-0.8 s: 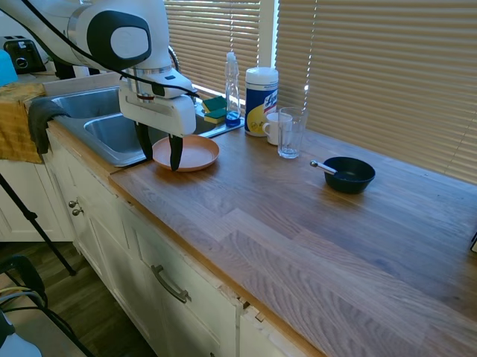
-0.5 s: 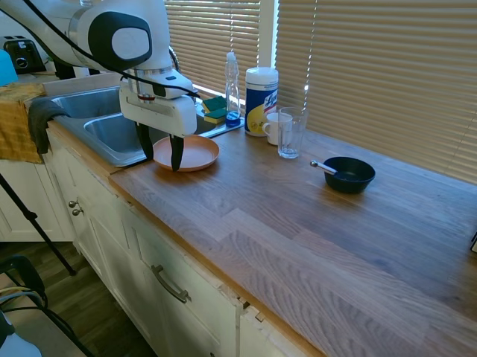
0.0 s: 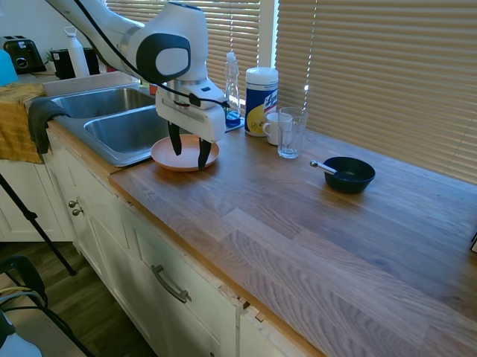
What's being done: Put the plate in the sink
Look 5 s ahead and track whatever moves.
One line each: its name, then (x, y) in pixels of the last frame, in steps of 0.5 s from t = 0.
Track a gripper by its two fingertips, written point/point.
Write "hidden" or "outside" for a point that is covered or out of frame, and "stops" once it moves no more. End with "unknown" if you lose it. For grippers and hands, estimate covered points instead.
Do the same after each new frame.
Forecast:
orange plate: (185, 153) (185, 153) (185, 153) (185, 153) (184, 151) (182, 149) (181, 147) (168, 130) (151, 119) (145, 132) hidden
gripper: (201, 165)/(179, 153) (216, 166)/(197, 151) (216, 168)/(196, 152) (214, 167)/(195, 151) (213, 164)/(202, 155) (209, 161)/(207, 159) (208, 158)/(208, 158) (196, 134)/(196, 134) (171, 107)/(171, 107) (167, 127)/(167, 127) (170, 142)/(170, 142)

